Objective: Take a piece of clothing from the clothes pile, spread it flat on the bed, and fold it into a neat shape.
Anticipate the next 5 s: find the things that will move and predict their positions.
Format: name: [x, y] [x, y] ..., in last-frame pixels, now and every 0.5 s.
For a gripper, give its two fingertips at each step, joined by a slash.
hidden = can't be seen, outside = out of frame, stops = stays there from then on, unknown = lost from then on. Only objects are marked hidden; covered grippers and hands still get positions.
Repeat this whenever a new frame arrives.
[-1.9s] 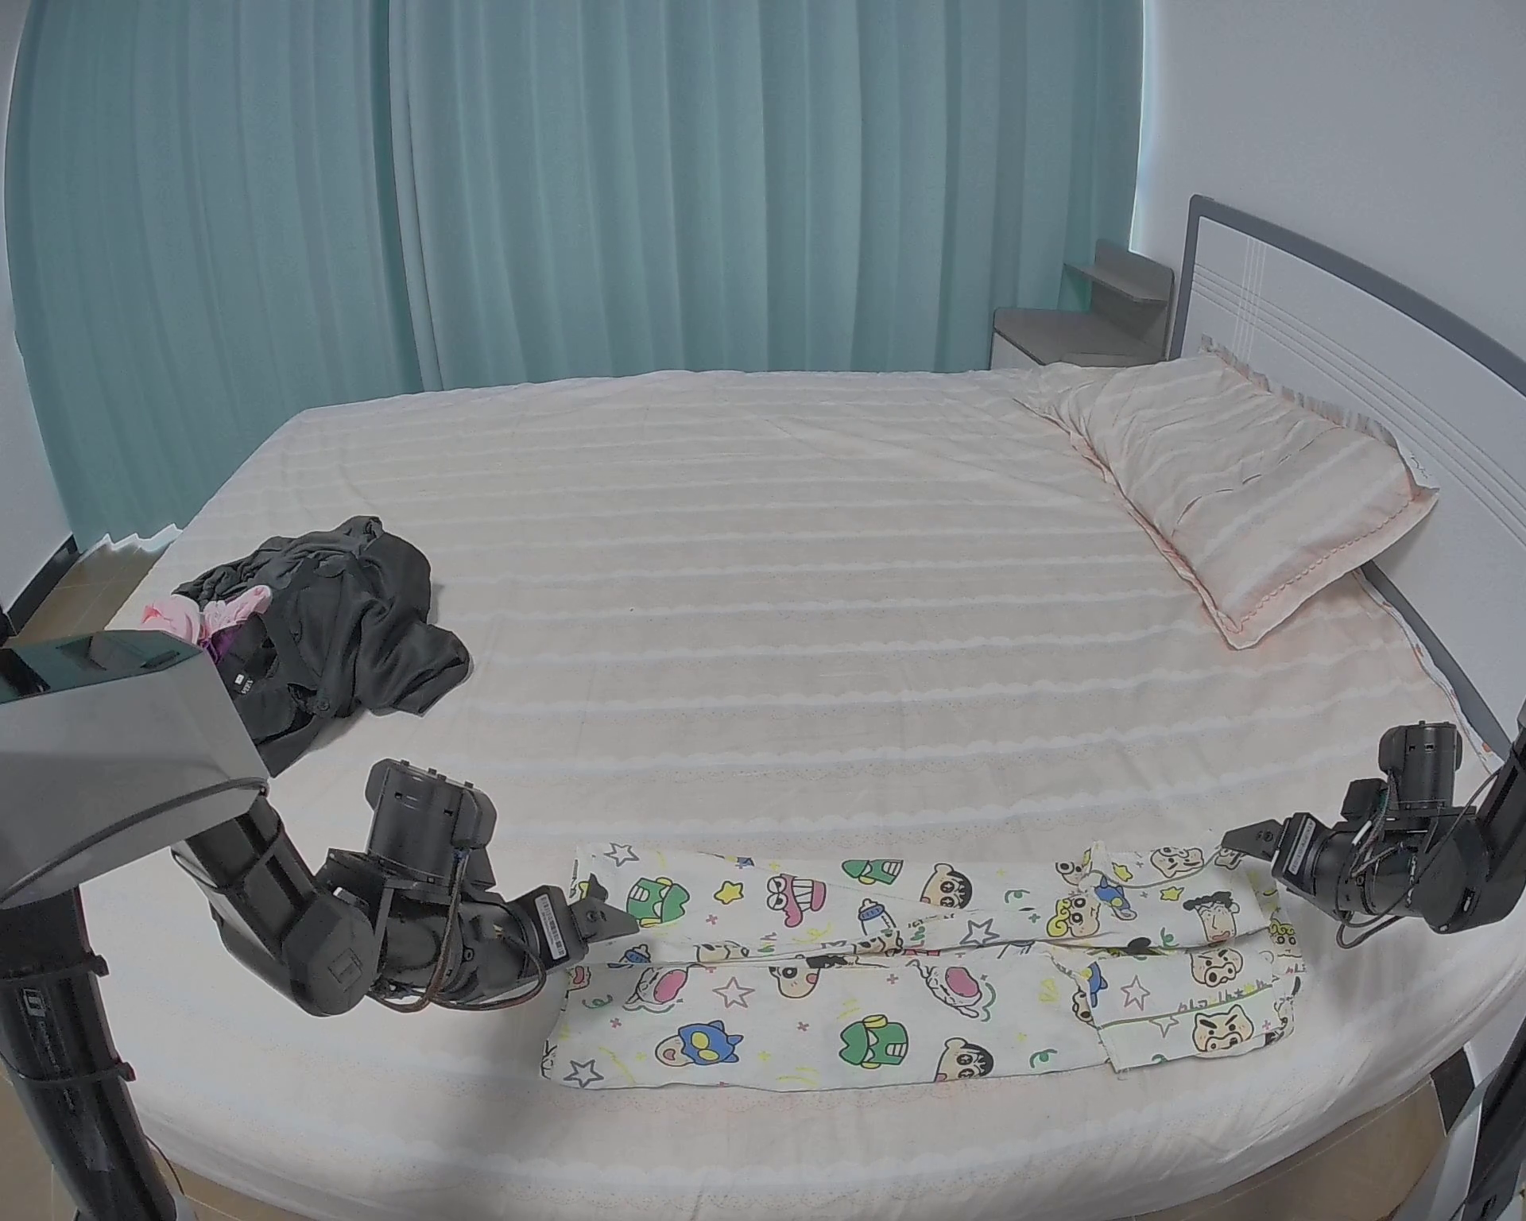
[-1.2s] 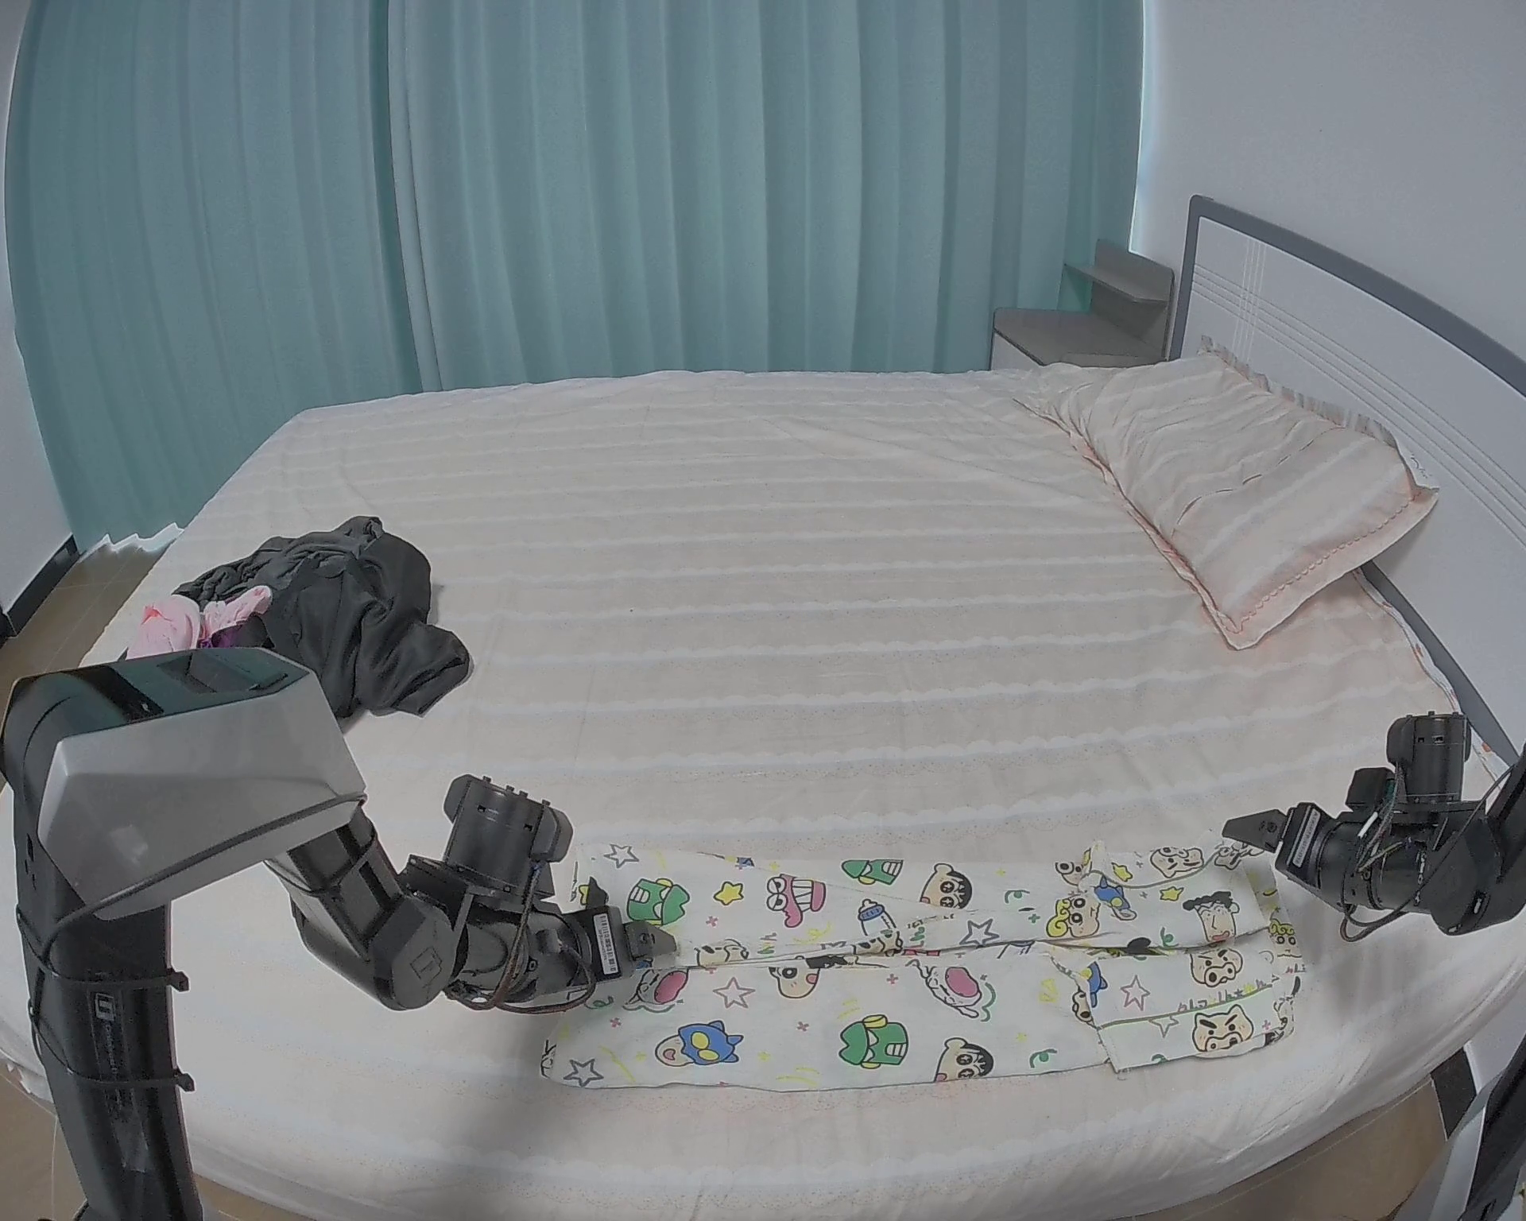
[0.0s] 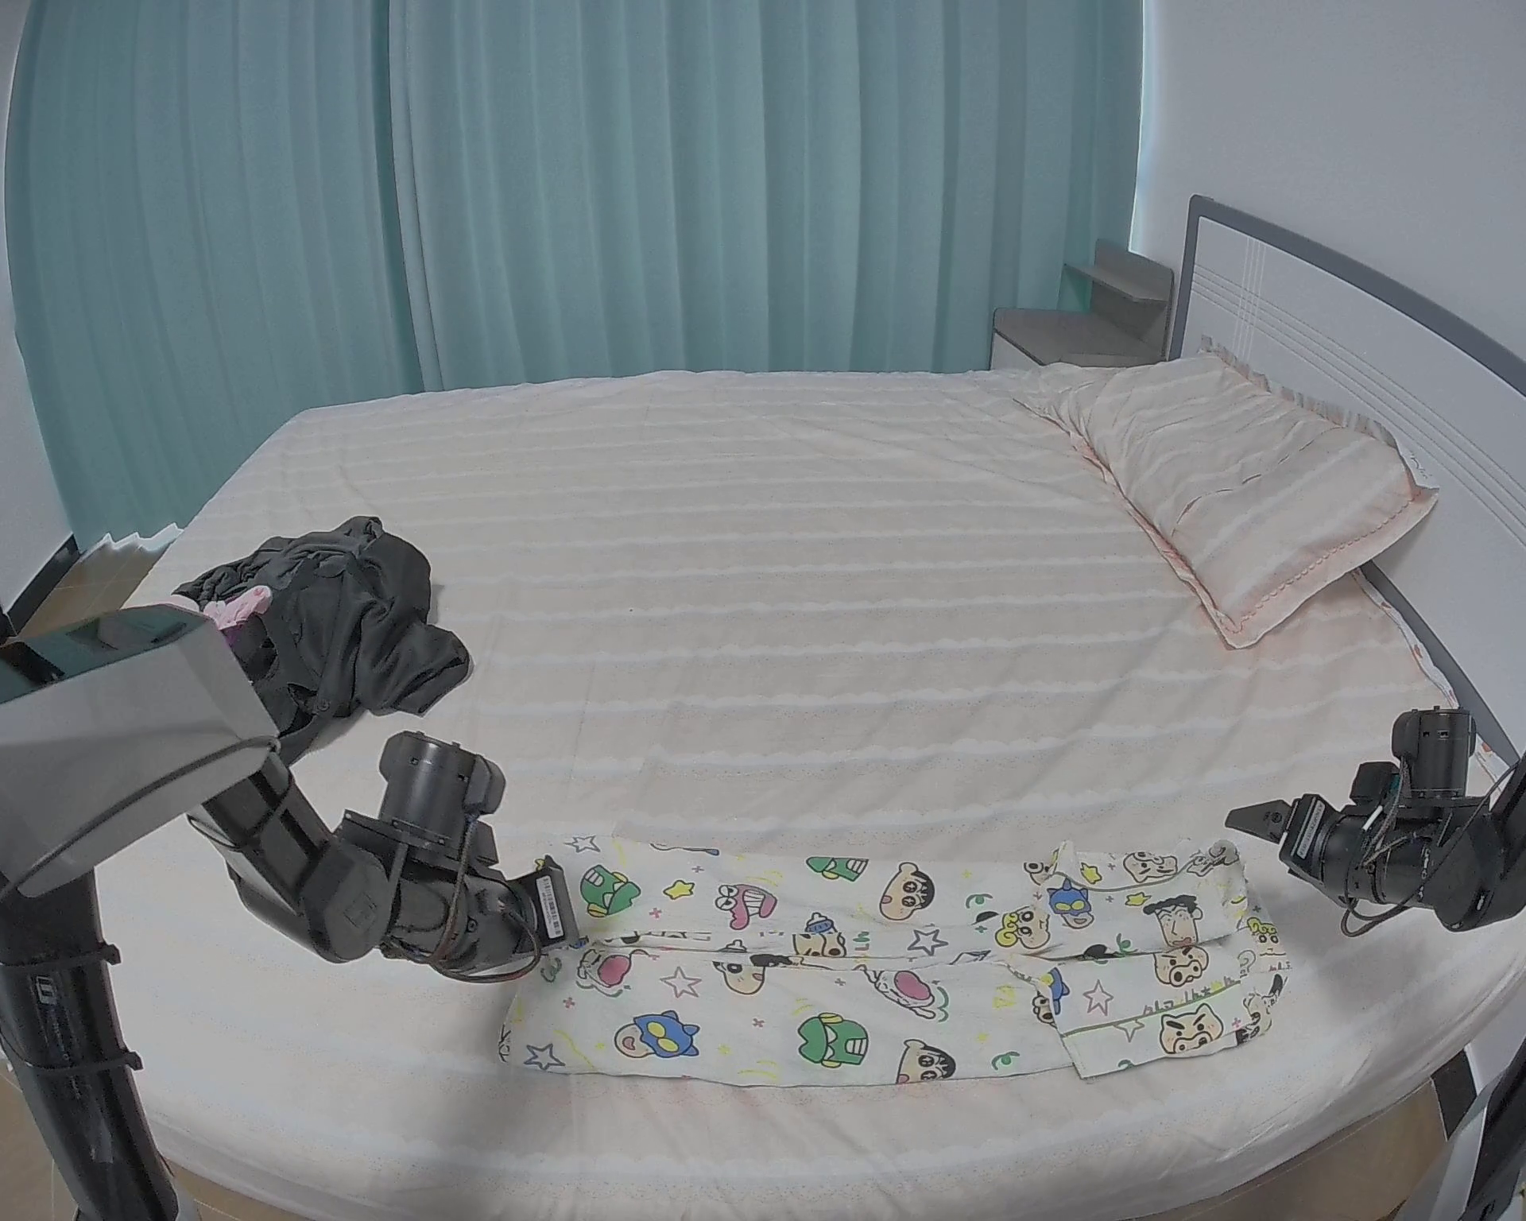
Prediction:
white cartoon-print garment: [892, 963] [787, 959] [648, 953] [668, 955] [727, 959] [781, 954] [796, 956] stops
robot's left gripper: [558, 933]/[565, 931] [428, 891]/[434, 887] [279, 853]/[283, 849] [276, 823]/[281, 819] [591, 802]/[600, 798] [822, 833]/[832, 828] [886, 807]/[895, 802] [839, 854]/[960, 786] [670, 959]/[773, 873] [599, 983]/[671, 870] [601, 995]/[669, 883]
robot's right gripper: [1232, 821]/[1293, 867] [1231, 821]/[1292, 868] [1233, 818]/[1294, 865] [1233, 816]/[1294, 863] [1232, 817]/[1293, 864] [1230, 820]/[1292, 866] [1230, 822]/[1291, 868] [1225, 827]/[1287, 872] [1176, 846]/[1238, 898] [1108, 875]/[1174, 929] [1101, 877]/[1167, 930]

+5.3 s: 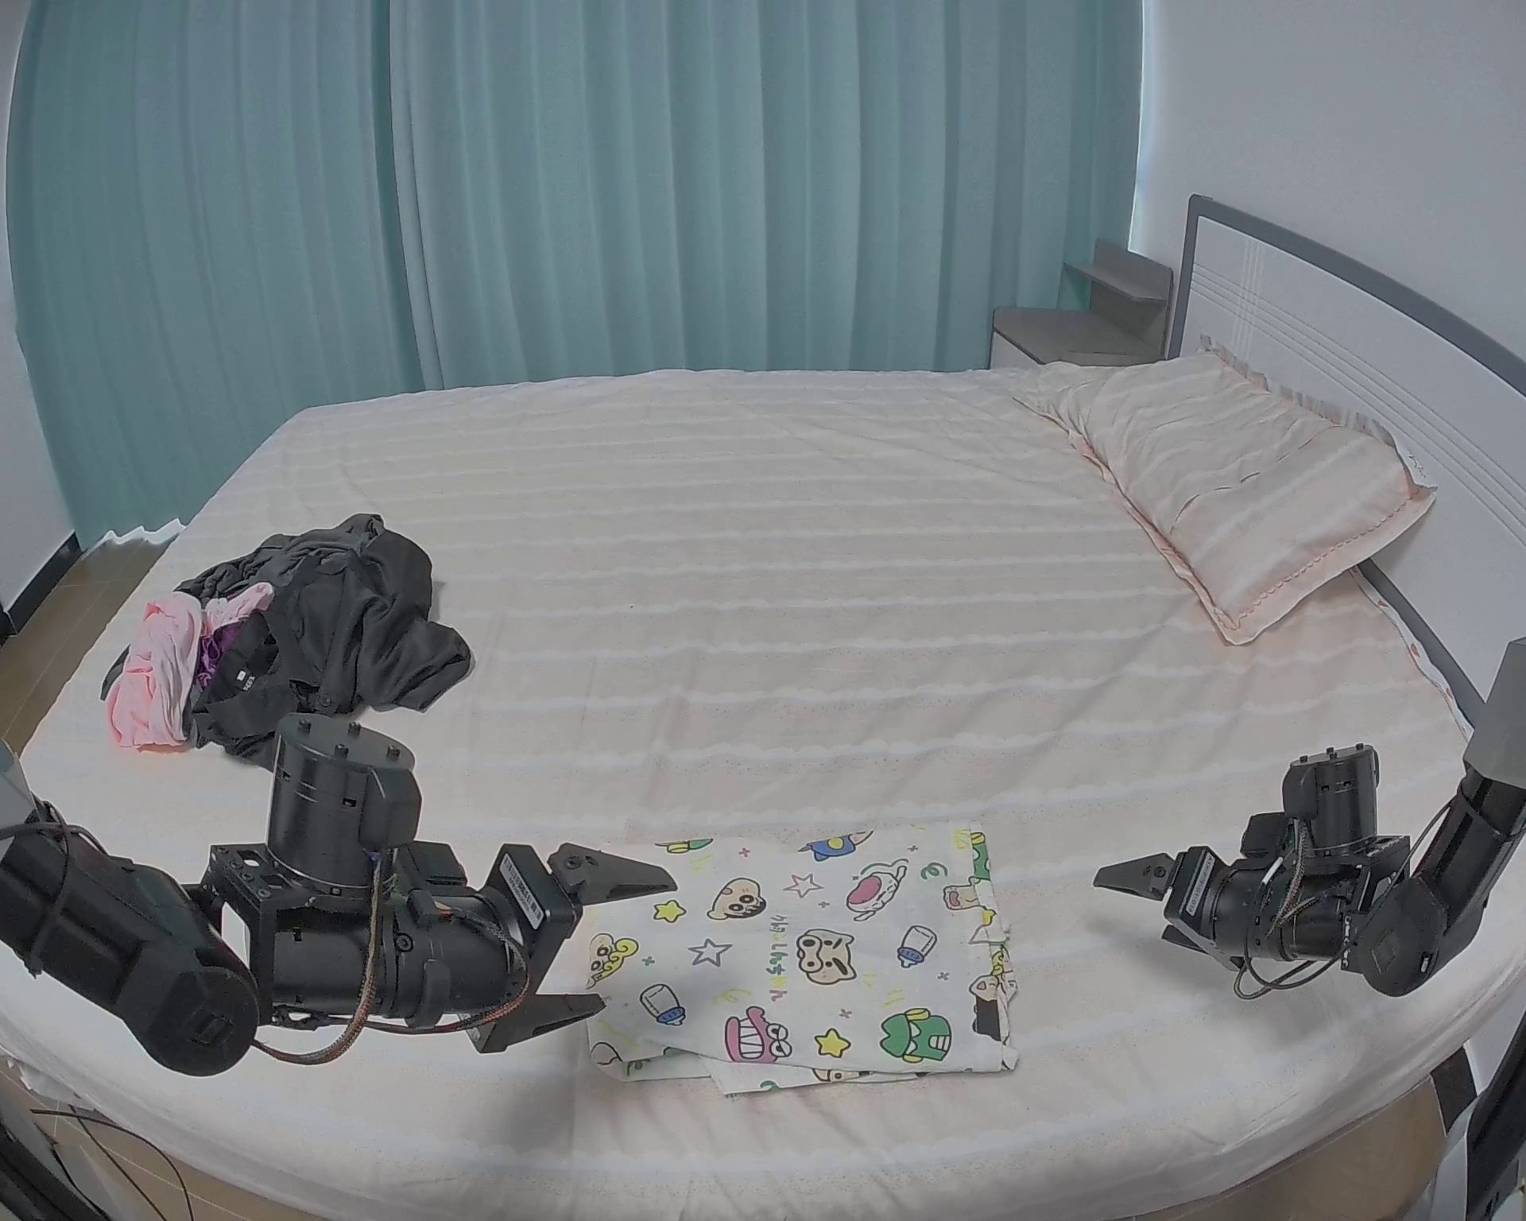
white cartoon-print garment: [804, 959] [830, 942] [856, 926] [880, 932] [882, 935] [892, 940] stops
robot's right gripper: [1101, 879]/[1167, 931] [1099, 880]/[1165, 932] [1092, 904]/[1162, 950] [1054, 958]/[1131, 985] [1026, 1000]/[1095, 1012] [1088, 1021]/[1092, 1021] [1086, 1015]/[1123, 1016] [1053, 861]/[1129, 880] [999, 802]/[1072, 830] [988, 814]/[1047, 835] [1043, 820]/[1046, 821]

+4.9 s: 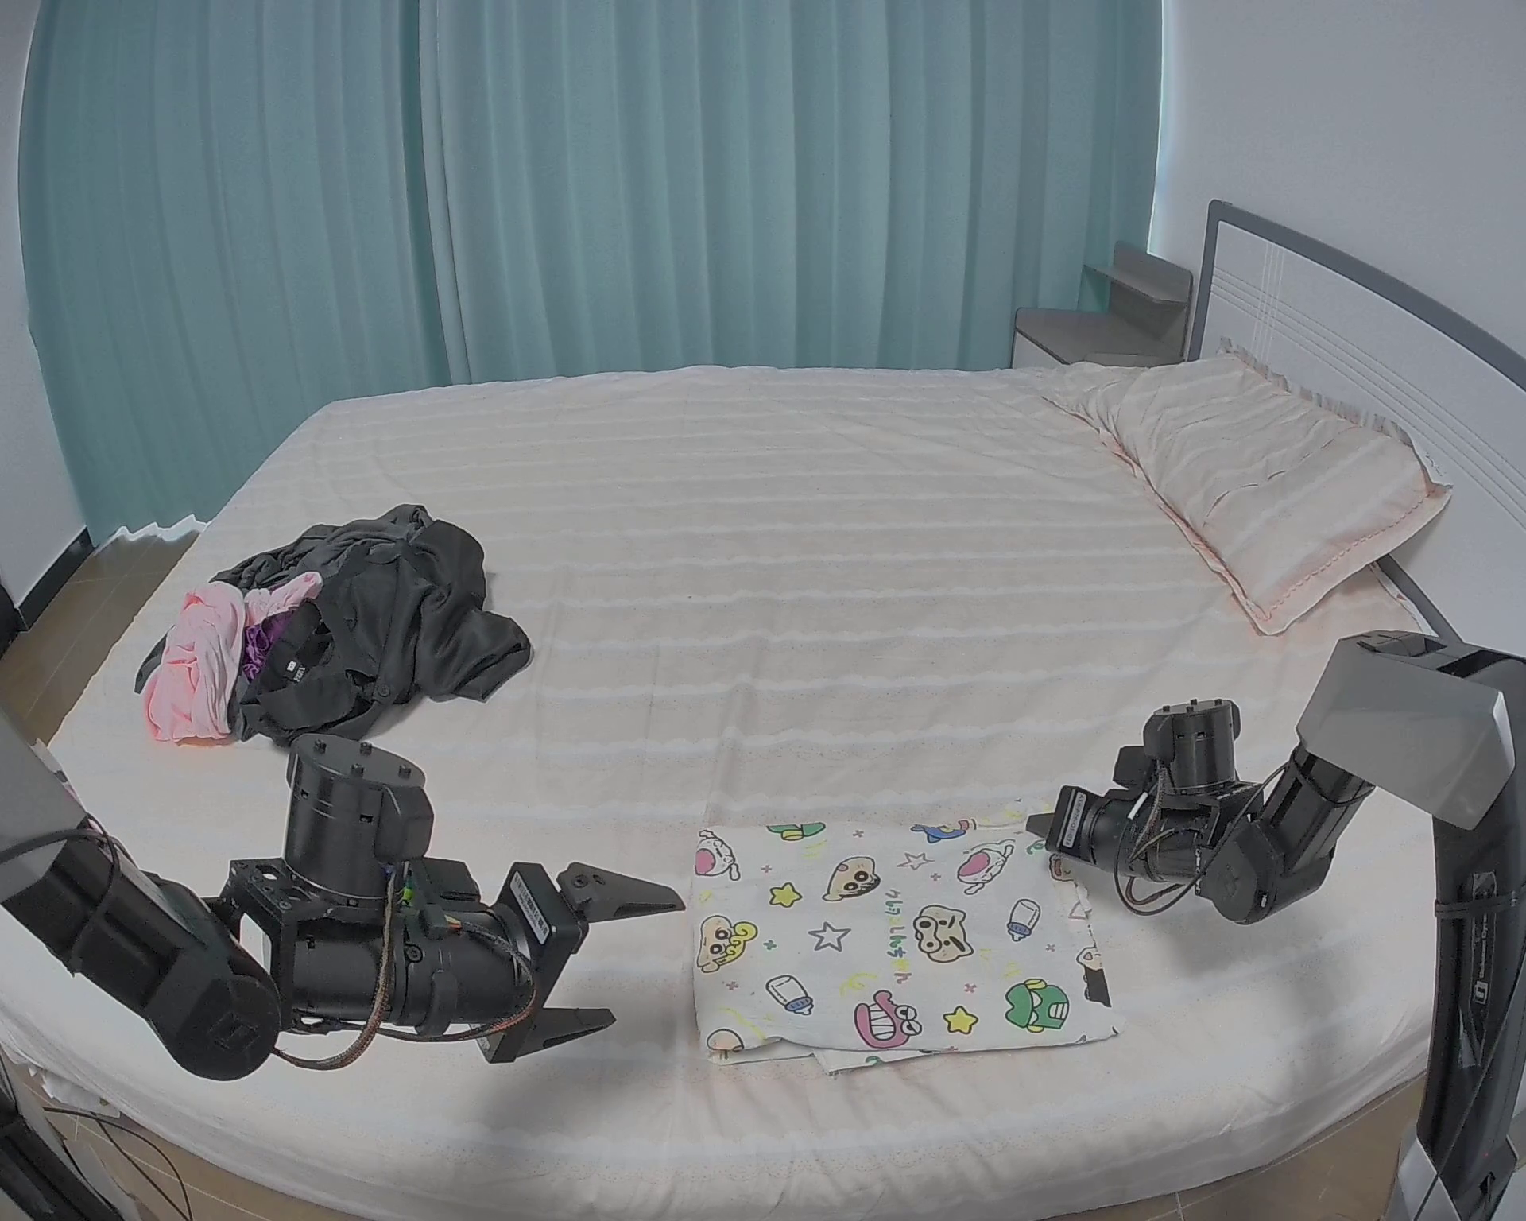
robot's left gripper: [612, 1012]/[677, 904] [610, 1012]/[676, 904] [619, 961]/[696, 871] [684, 938]/[781, 883] [690, 933]/[787, 877] [698, 936]/[795, 882] [697, 954]/[794, 903] [707, 951]/[803, 900] [710, 952]/[806, 902] [753, 931]/[760, 928] [743, 932]/[750, 929]
robot's right gripper: [1034, 822]/[1038, 824] [1032, 815]/[1070, 831] [1054, 872]/[1126, 903] [1027, 903]/[1098, 931] [1024, 912]/[1095, 939] [1022, 911]/[1094, 937] [1007, 901]/[1076, 933] [991, 914]/[1060, 944] [983, 925]/[1053, 953] [1013, 936]/[1018, 938] [1018, 929]/[1022, 931]

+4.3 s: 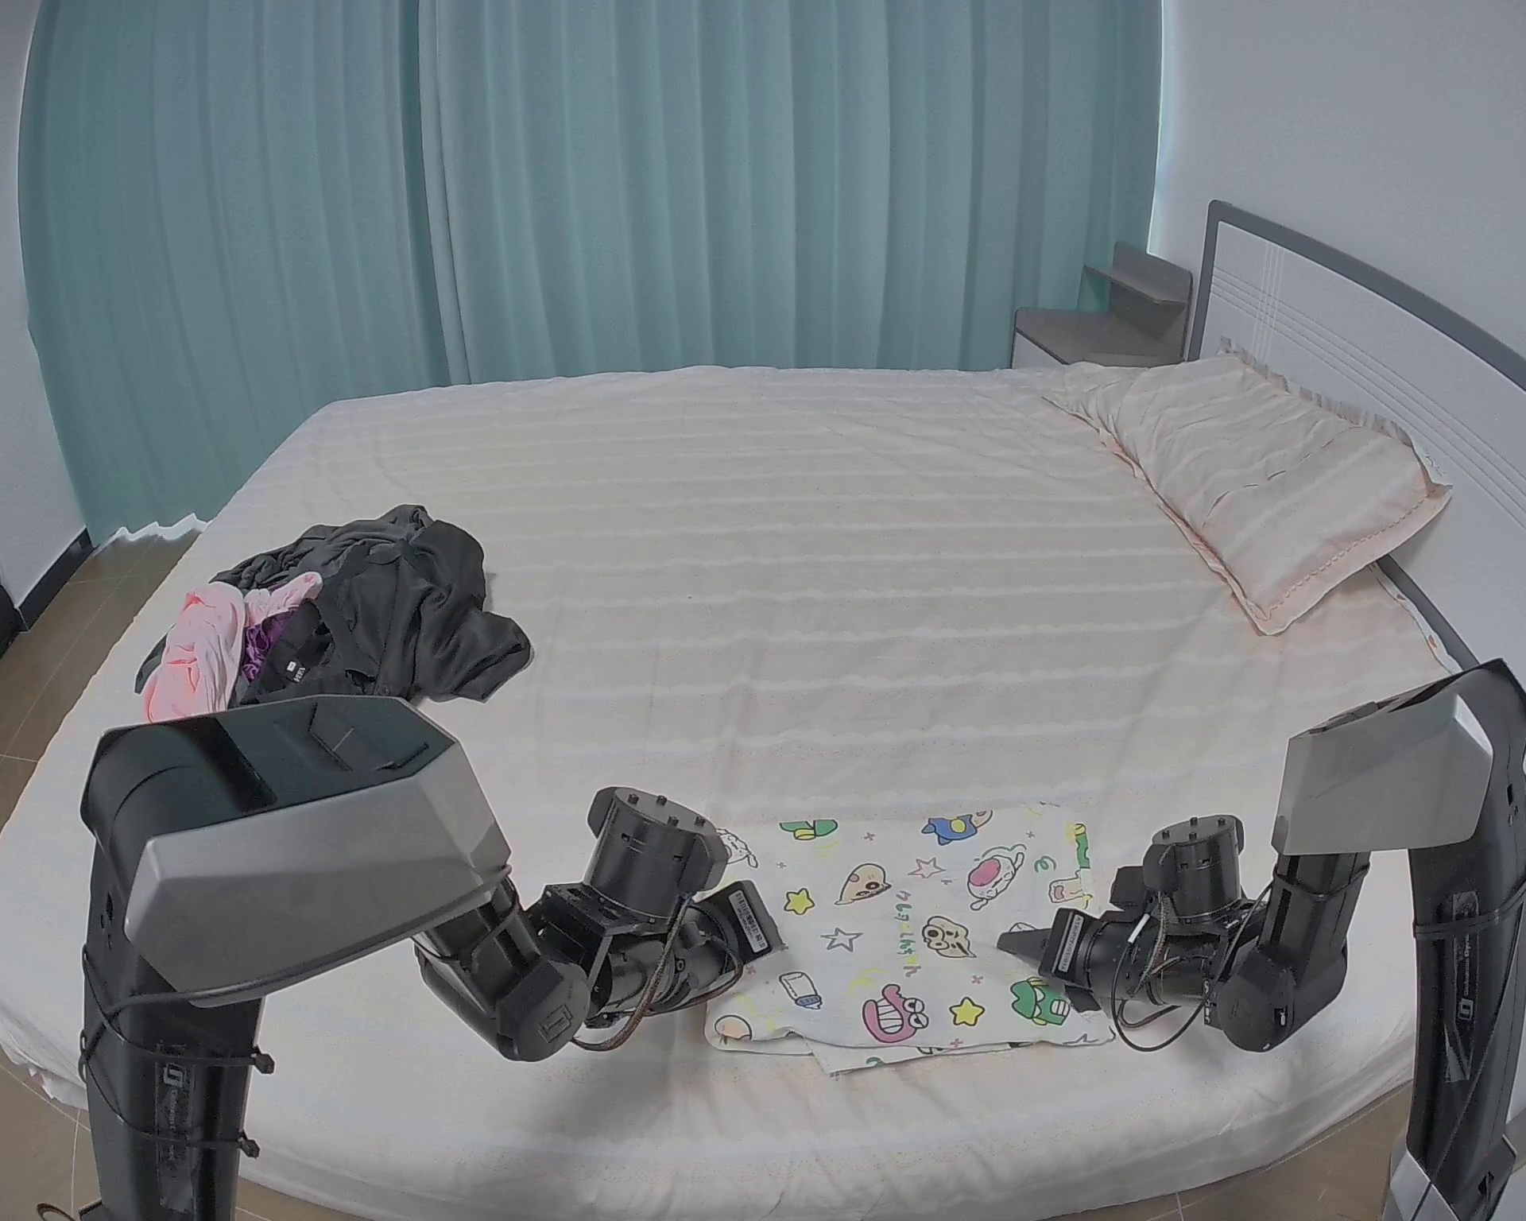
white cartoon-print garment: [906, 935] [901, 938] [897, 940] [892, 943] [883, 950] [875, 957] [868, 965] [866, 973] stops
robot's left gripper: [746, 935]/[768, 924] [747, 933]/[754, 929] [735, 932]/[742, 929] [728, 938]/[734, 934] [717, 945]/[724, 942] [702, 952]/[708, 948] [691, 955]/[697, 951] [649, 989]/[733, 942] [634, 963]/[714, 894] [630, 951]/[708, 879] [631, 951]/[709, 879]
robot's right gripper: [1002, 941]/[1030, 952] [1017, 931]/[1022, 933] [1017, 927]/[1022, 929] [1017, 924]/[1022, 925] [1013, 926]/[1017, 928] [1004, 935]/[1009, 937] [1003, 942]/[1008, 944] [982, 950]/[1047, 967] [1018, 980]/[1094, 991] [1016, 1045]/[1096, 1042] [1072, 1081]/[1075, 1080]

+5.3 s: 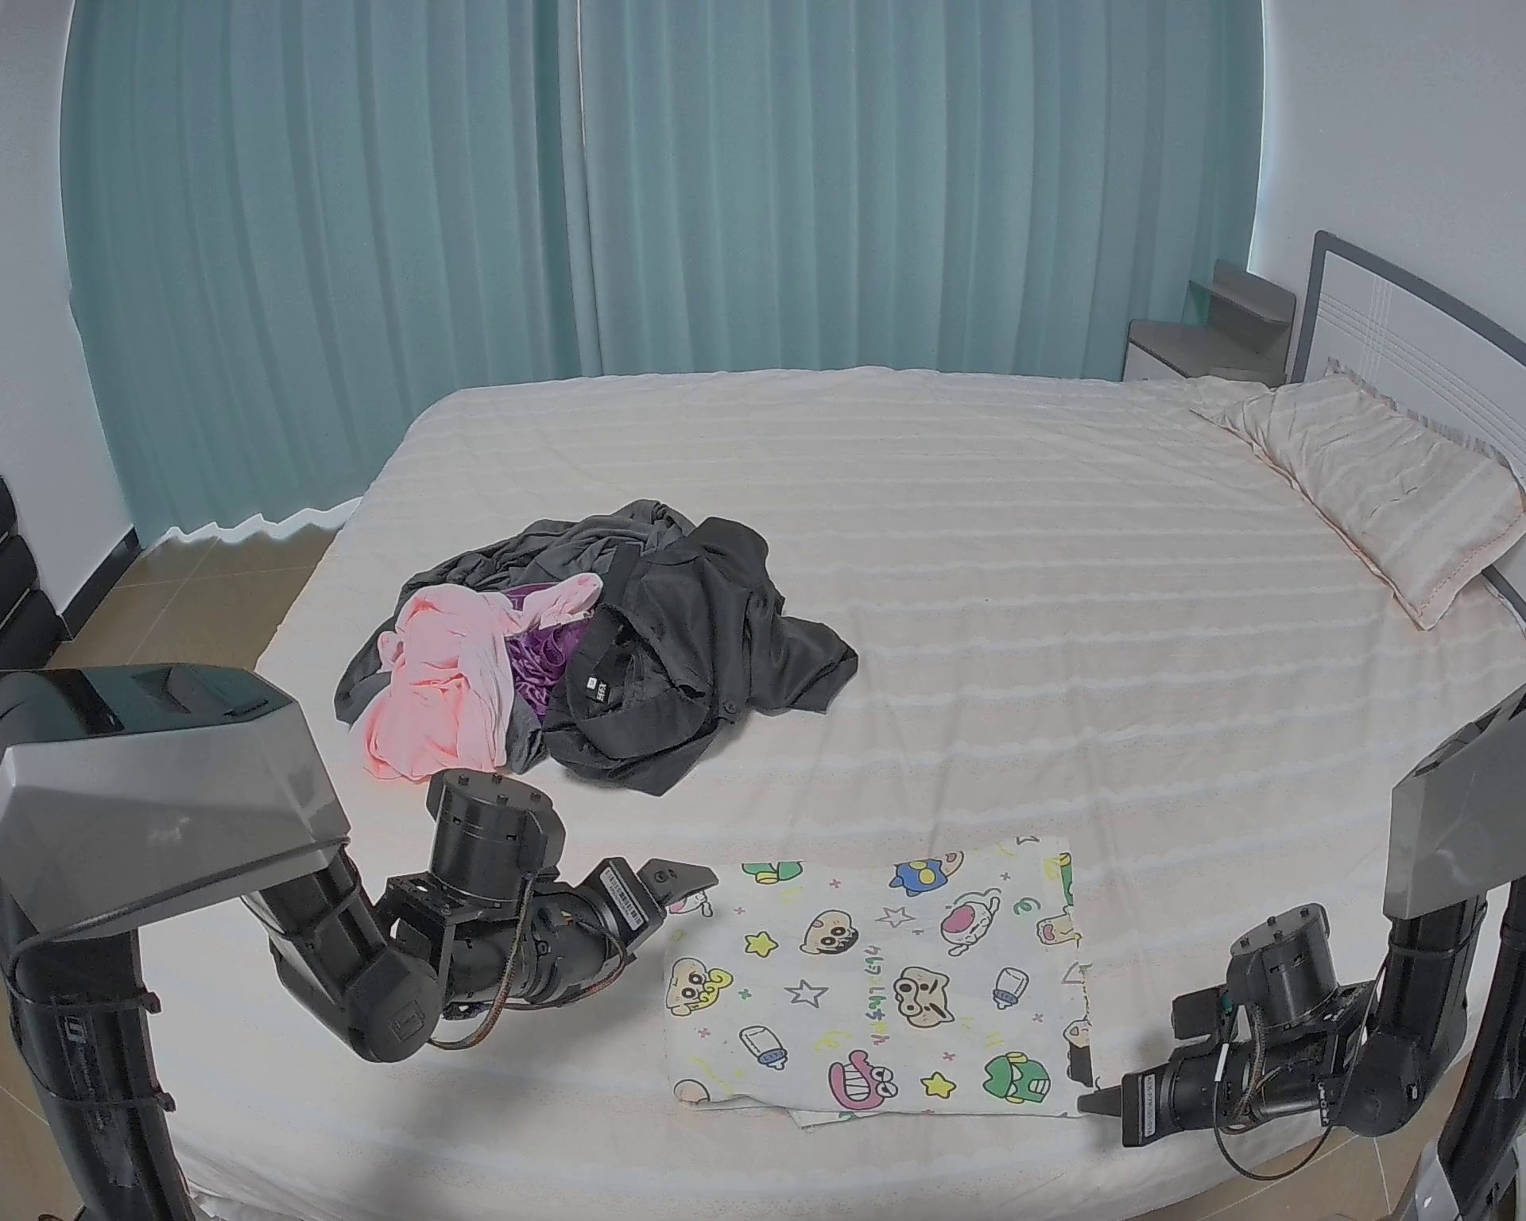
robot's left gripper: [631, 951]/[710, 879] [632, 951]/[710, 880] [633, 952]/[711, 881] [633, 952]/[711, 881] [633, 952]/[712, 881] [633, 951]/[711, 880] [565, 864]/[648, 791] [441, 767]/[536, 690] [212, 732]/[310, 654] [38, 809]/[102, 747] outside
robot's right gripper: [1083, 1100]/[1087, 1099] [1050, 1056]/[1136, 1034] [1011, 852]/[1088, 870] [989, 842]/[1055, 860] [1036, 835]/[1040, 836] [1015, 820]/[1079, 843] [1055, 769]/[1126, 809] [1131, 724]/[1202, 772] [1235, 725]/[1308, 768] [1340, 823]/[1413, 838] [1430, 908]/[1502, 898]

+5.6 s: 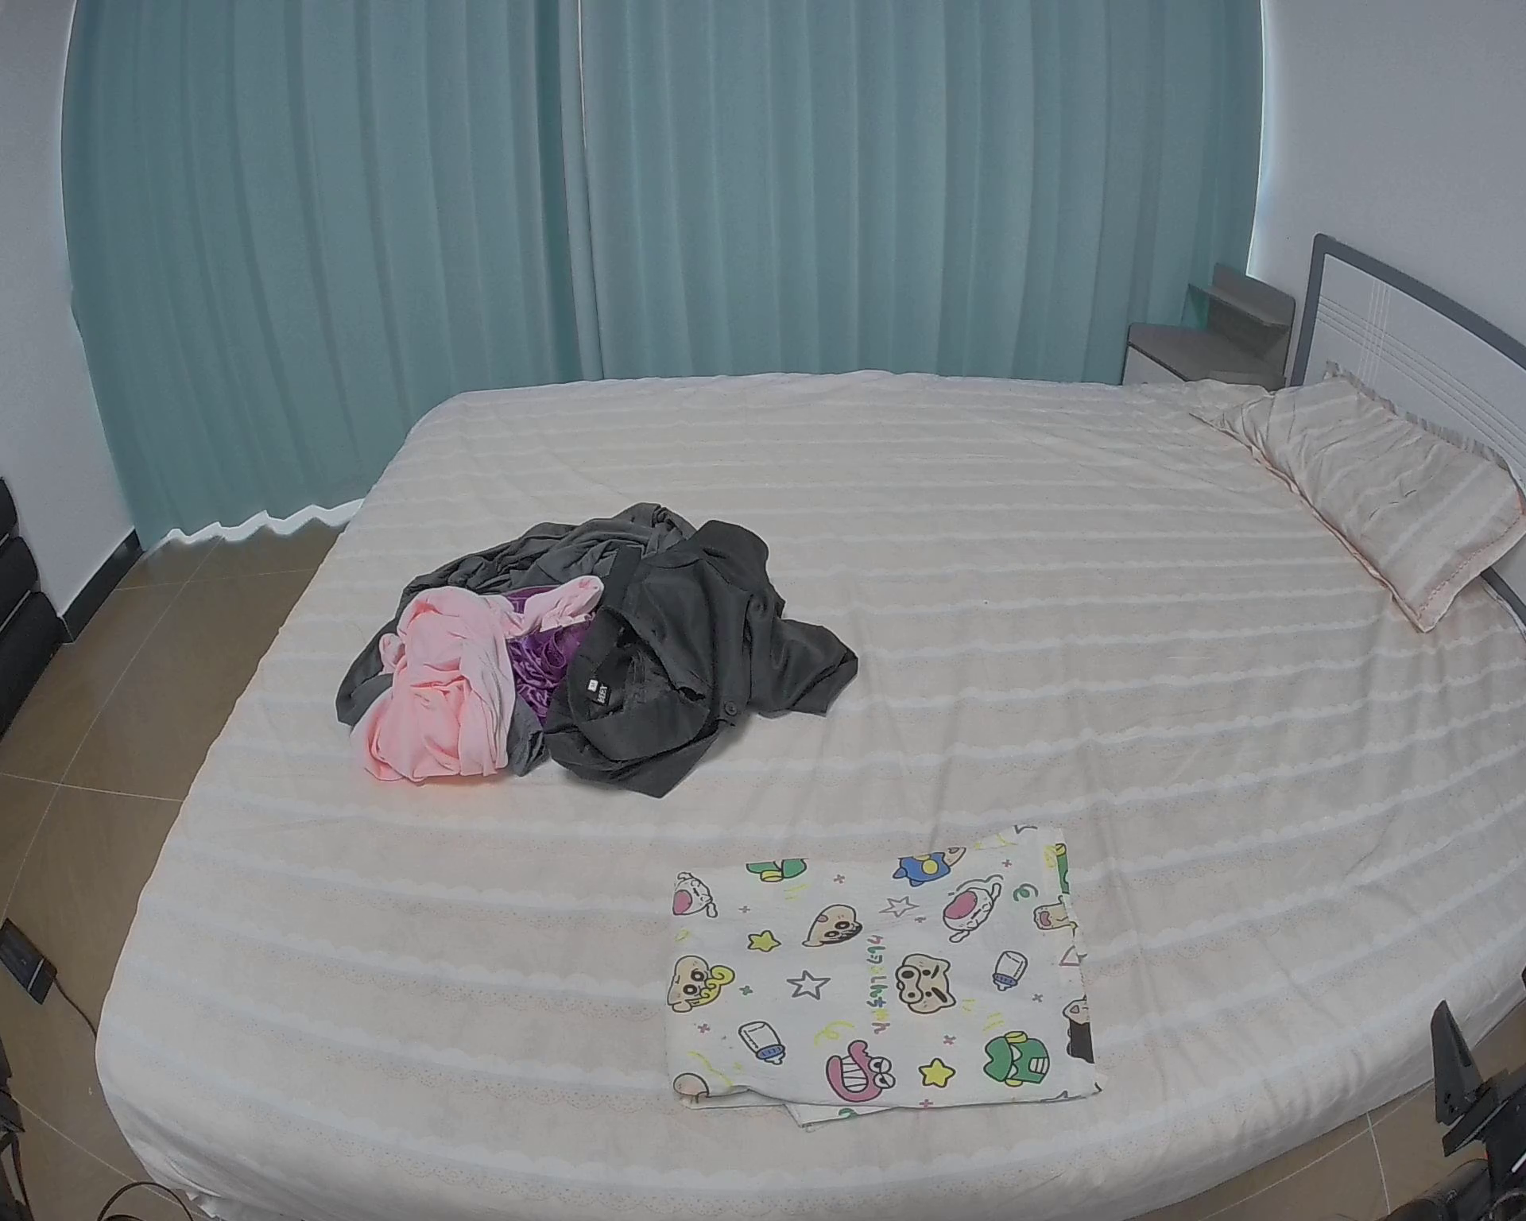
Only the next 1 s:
robot's left gripper: outside outside/[54, 984] [35, 997]/[134, 1037]
robot's right gripper: [1443, 1004]/[1524, 967] [1422, 1031]/[1507, 977] [1430, 1032]/[1513, 973]

